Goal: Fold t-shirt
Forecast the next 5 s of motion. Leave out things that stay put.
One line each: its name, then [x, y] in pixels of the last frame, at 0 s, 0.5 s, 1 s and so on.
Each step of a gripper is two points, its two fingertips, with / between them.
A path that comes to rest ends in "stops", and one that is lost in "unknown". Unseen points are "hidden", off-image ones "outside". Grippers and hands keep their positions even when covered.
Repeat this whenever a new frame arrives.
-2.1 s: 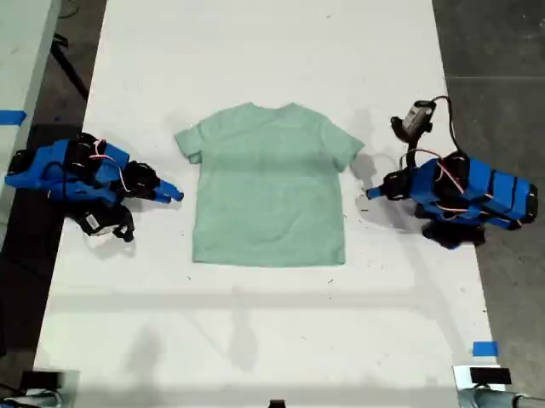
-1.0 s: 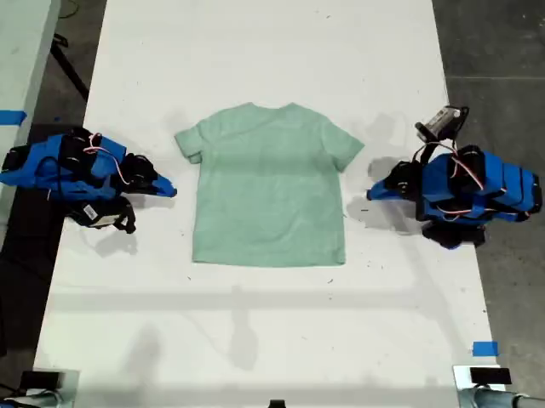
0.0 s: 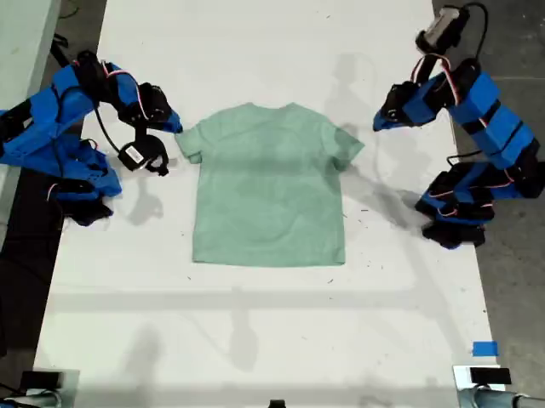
robot's left gripper: [178, 130]/[178, 130] [177, 120]/[183, 118] [181, 120]/[196, 118] [185, 122]/[200, 120] [186, 124]/[200, 122] [186, 125]/[200, 123] [185, 126]/[200, 124] [185, 127]/[199, 125] [186, 127]/[200, 126] [191, 131]/[205, 130] [188, 136]/[203, 135]
robot's right gripper: [378, 125]/[377, 125] [378, 113]/[367, 110] [385, 125]/[363, 123] [376, 137]/[355, 136] [367, 142]/[365, 142] [363, 126]/[362, 126] [319, 122]/[318, 122] [287, 135]/[285, 135] [280, 140]/[261, 137] [306, 125]/[293, 123] [311, 137]/[300, 136]

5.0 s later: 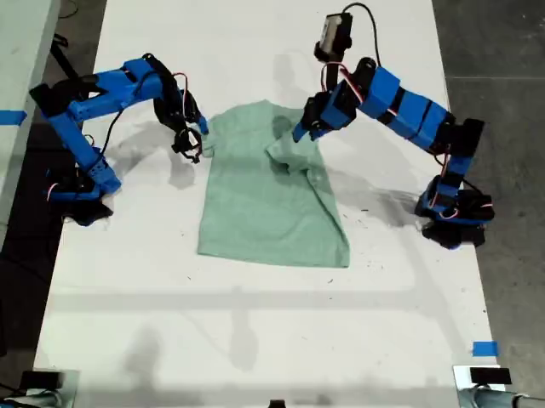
mint green t-shirt: [268, 188] [264, 184] [260, 181] [255, 179] [257, 181] [258, 182] [258, 182] [258, 182] [258, 182] [265, 185] [257, 182]
robot's left gripper: [188, 136]/[203, 135] [193, 132]/[200, 131] [185, 123]/[186, 123] [200, 115]/[200, 115] [251, 125]/[252, 125] [268, 133]/[282, 134] [220, 152]/[234, 158] [192, 196]/[204, 201] [197, 198]/[209, 202] stops
robot's right gripper: [311, 137]/[300, 136] [317, 142]/[306, 142] [324, 143]/[315, 143] [331, 145]/[324, 144] [345, 153]/[339, 152] [349, 157]/[343, 155] [350, 178]/[336, 178] [340, 210]/[325, 213] [334, 219]/[326, 220] [338, 216]/[337, 216] [298, 218]/[297, 218]

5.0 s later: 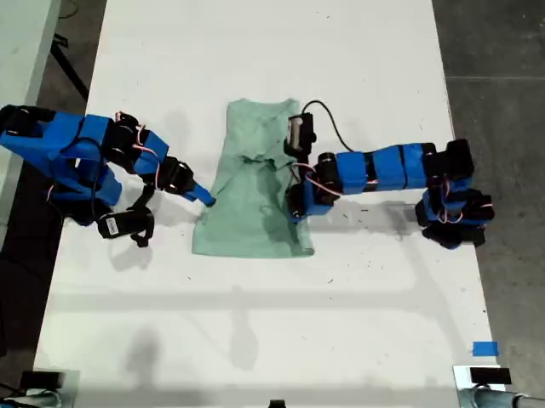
robot's left gripper: [198, 200]/[209, 204] [198, 200]/[209, 204] [194, 208]/[205, 212] [197, 222]/[210, 226] [192, 218]/[192, 218] [218, 214]/[219, 214] [251, 225]/[258, 228] [231, 206]/[249, 216] [215, 244]/[232, 254] [220, 246]/[237, 254] [223, 242]/[226, 243]
robot's right gripper: [298, 218]/[297, 218] [282, 227]/[269, 228] [293, 204]/[274, 206] [303, 199]/[286, 202] [325, 186]/[309, 187] [339, 184]/[324, 184] [339, 186]/[325, 185] [338, 188]/[325, 188] [318, 225]/[301, 229] [304, 235]/[287, 240] [293, 242]/[292, 243]

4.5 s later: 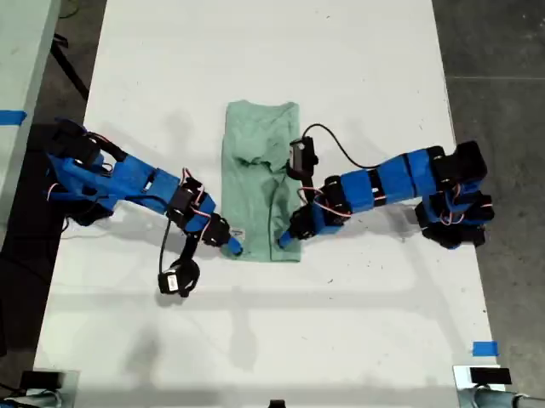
mint green t-shirt: [261, 182] [260, 191] [259, 201] [260, 201] [263, 176] [264, 167] stops
robot's left gripper: [220, 246]/[237, 254] [223, 242]/[226, 243] [224, 252]/[225, 252] [216, 255]/[216, 255] [228, 176]/[228, 176] [230, 140]/[232, 142] [208, 85]/[229, 88] [172, 120]/[173, 120] [176, 202]/[176, 202] [182, 209]/[182, 209] [183, 211]/[184, 211]
robot's right gripper: [304, 235]/[287, 240] [293, 242]/[292, 243] [297, 251]/[295, 251] [291, 252]/[290, 252] [291, 184]/[290, 184] [295, 154]/[294, 155] [334, 100]/[318, 100] [378, 132]/[372, 131] [352, 213]/[352, 213] [299, 201]/[298, 202] [278, 182]/[278, 182]

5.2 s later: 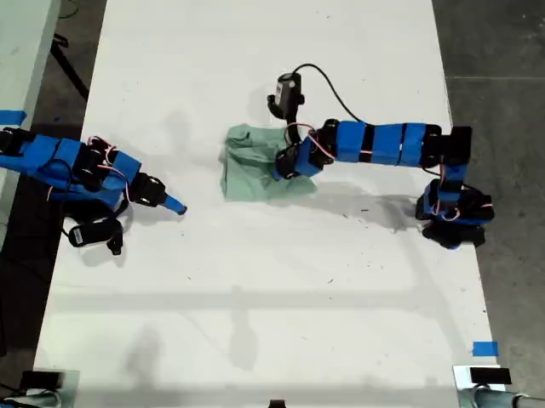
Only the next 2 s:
robot's left gripper: [183, 211]/[183, 211] [184, 210]/[184, 210] [184, 206]/[184, 206] [174, 199]/[174, 199] [171, 206]/[171, 207]
robot's right gripper: [277, 173]/[277, 173] [287, 119]/[287, 119] [318, 98]/[318, 98] [367, 197]/[367, 197] [368, 201]/[367, 201]

